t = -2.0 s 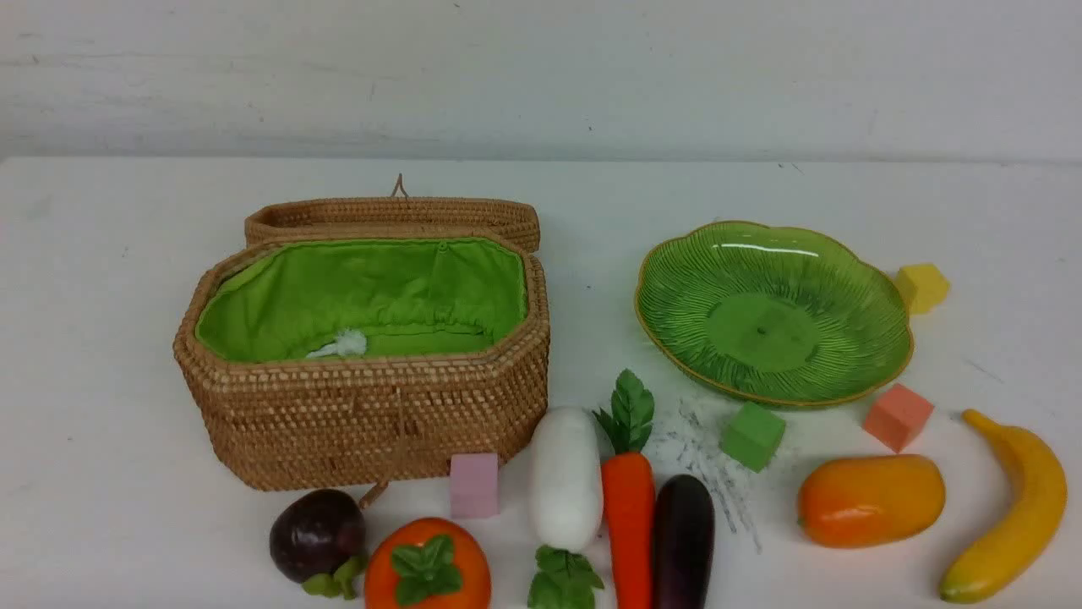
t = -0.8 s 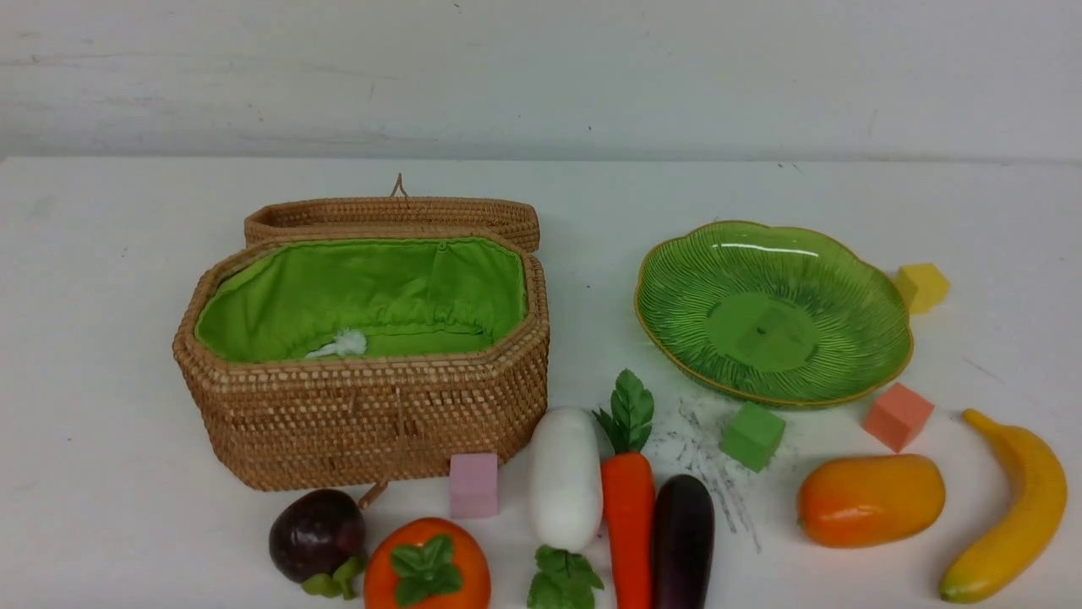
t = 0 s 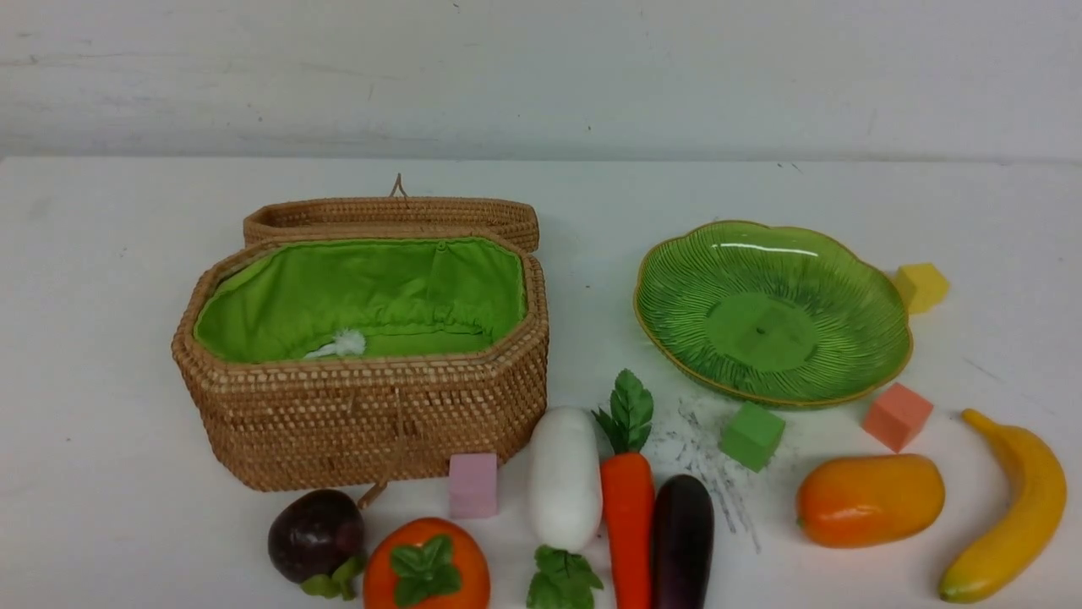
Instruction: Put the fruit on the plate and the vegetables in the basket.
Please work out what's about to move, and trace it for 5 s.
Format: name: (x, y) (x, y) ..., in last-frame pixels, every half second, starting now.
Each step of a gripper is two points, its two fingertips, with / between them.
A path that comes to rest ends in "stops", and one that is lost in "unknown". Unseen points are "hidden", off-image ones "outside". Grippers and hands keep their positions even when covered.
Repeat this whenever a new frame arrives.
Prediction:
dark purple mangosteen: (318, 540) (318, 540) (318, 540) (318, 540) (287, 546) (319, 188) (539, 167) (760, 311) (732, 335) (746, 340) (752, 337)
robot's left gripper: outside outside (113, 551)/(148, 538) (237, 536)/(341, 525) (253, 561)/(339, 555) (126, 293)/(237, 286) (654, 129)/(737, 124) (733, 321)/(804, 327) (710, 320)/(793, 326) (611, 116)/(704, 130) (295, 215)/(393, 238)

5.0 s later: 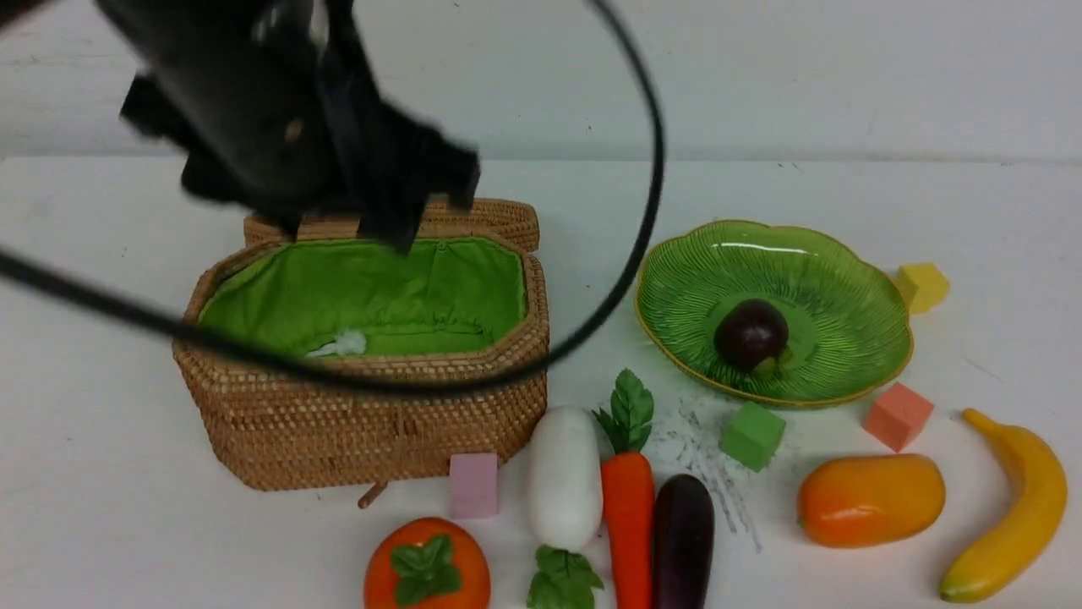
dark purple mangosteen: (752, 337) (753, 336) (754, 335) (754, 335) (754, 335) (754, 335) (754, 335) (754, 335) (779, 355) (787, 361) (791, 362)
orange persimmon: (426, 572) (426, 572) (426, 572) (462, 545) (557, 429) (612, 347) (657, 272) (702, 198) (742, 271) (714, 301) (709, 309)
robot's left gripper: (295, 215)/(393, 238) (248, 555)/(335, 551) (337, 570)/(420, 553) (375, 597)/(440, 577) (471, 518)/(516, 497) (592, 169)/(632, 141) (700, 174)/(743, 162) (667, 205)/(711, 195) (661, 229)/(738, 218) outside (135, 7)/(135, 7)

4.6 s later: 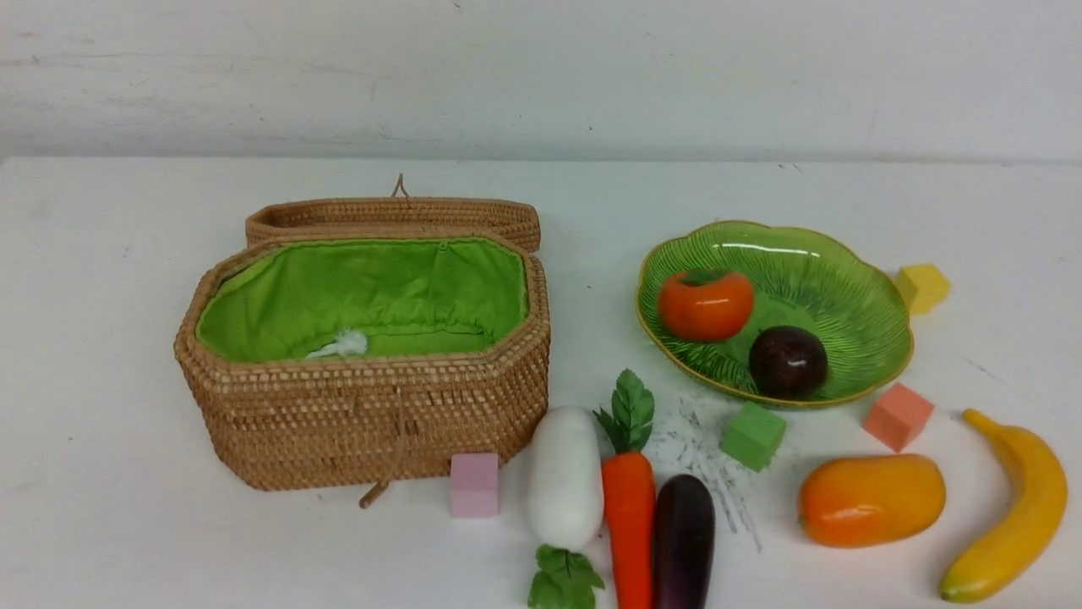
robot's left gripper: outside (111, 187)/(111, 187) outside outside (4, 454)/(5, 454) outside outside stops

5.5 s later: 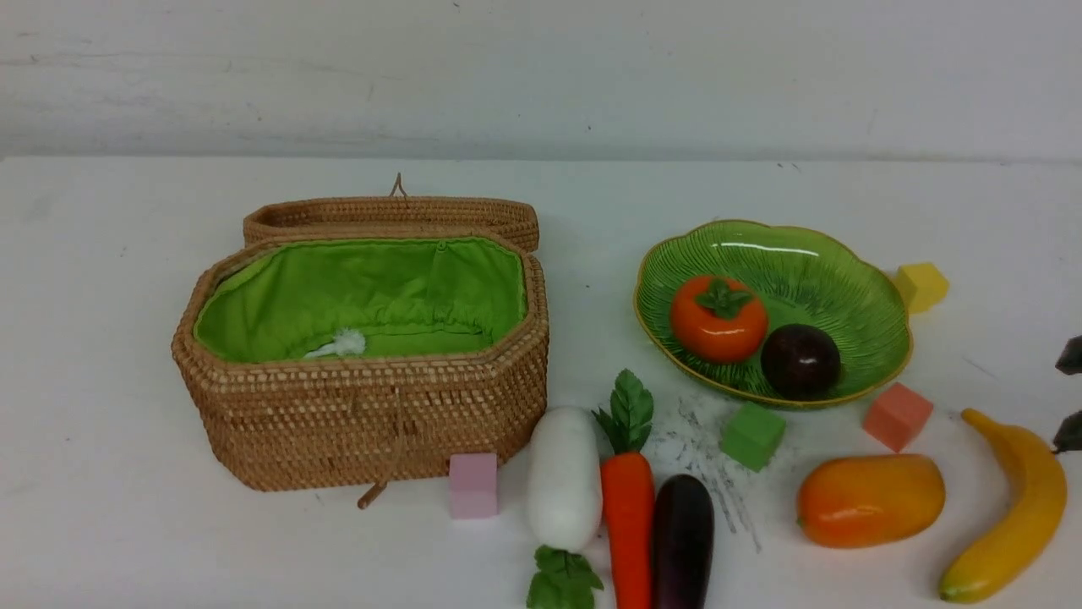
yellow banana: (1019, 509) (1019, 509) (1041, 387) (971, 195) (829, 197) (801, 257) (783, 292) stops
orange mango: (871, 499) (871, 499) (871, 499) (871, 499) (871, 499) (871, 499) (871, 499) (871, 499) (866, 492) (872, 448) (881, 371)
robot's right gripper: (1065, 431)/outside (1026, 457)/outside (1029, 479)/(1078, 500) (958, 39)/(1007, 25) (791, 225)/(811, 194) (776, 243)/(826, 190) (915, 111)/(980, 72) (828, 419)/(915, 410) (865, 439)/(926, 517) (848, 474)/(902, 544) (868, 266)/(945, 304)

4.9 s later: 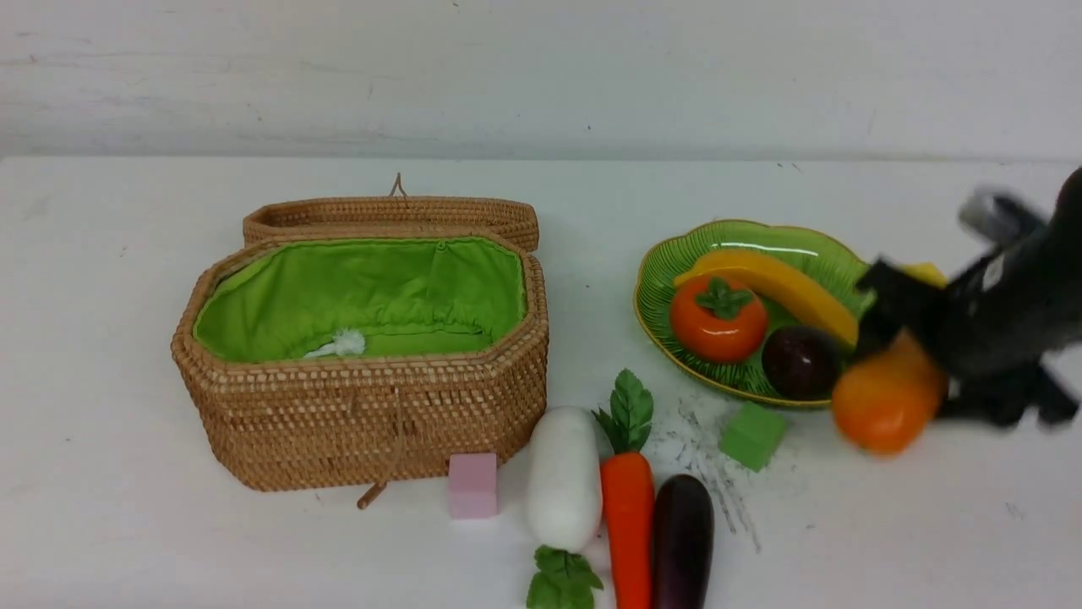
orange mango: (889, 394) (846, 279) (813, 254) (786, 288) (780, 293) stops
purple eggplant: (683, 548) (683, 548) (683, 548) (683, 548) (683, 548) (683, 548) (613, 364) (525, 134) (407, 234) (376, 297) (368, 329)
robot's right gripper: (858, 362)/(929, 416) (837, 190)/(905, 161) (774, 254)/(830, 226) (780, 243)/(847, 211) (755, 304)/(824, 293) (648, 515)/(728, 514) (656, 553)/(714, 547) (524, 91)/(579, 63) (358, 265)/(391, 223) (356, 284)/(390, 245) (415, 278)/(485, 224)

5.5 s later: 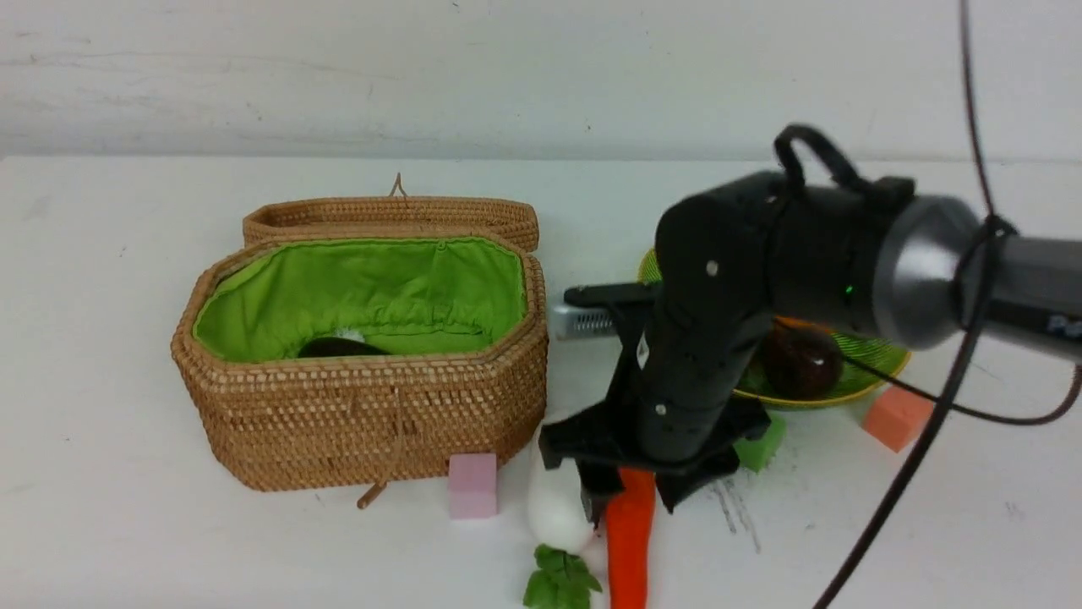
orange carrot with leaves: (629, 499) (635, 474) (518, 126) (453, 127) (409, 235) (373, 321) stops
white radish with leaves: (565, 499) (535, 499) (529, 499) (529, 499) (529, 499) (530, 499) (532, 500) (534, 501) (483, 401) (432, 302) (401, 242)
robot's right gripper: (588, 505)/(658, 492) (619, 551)/(658, 541) (517, 142)/(561, 135) (397, 285)/(426, 259) (416, 269)/(488, 218) (581, 350)/(651, 372) (512, 442)/(588, 474) (516, 459)/(580, 486) (560, 355)/(632, 374) (415, 117)/(480, 93) (386, 284)/(452, 240)

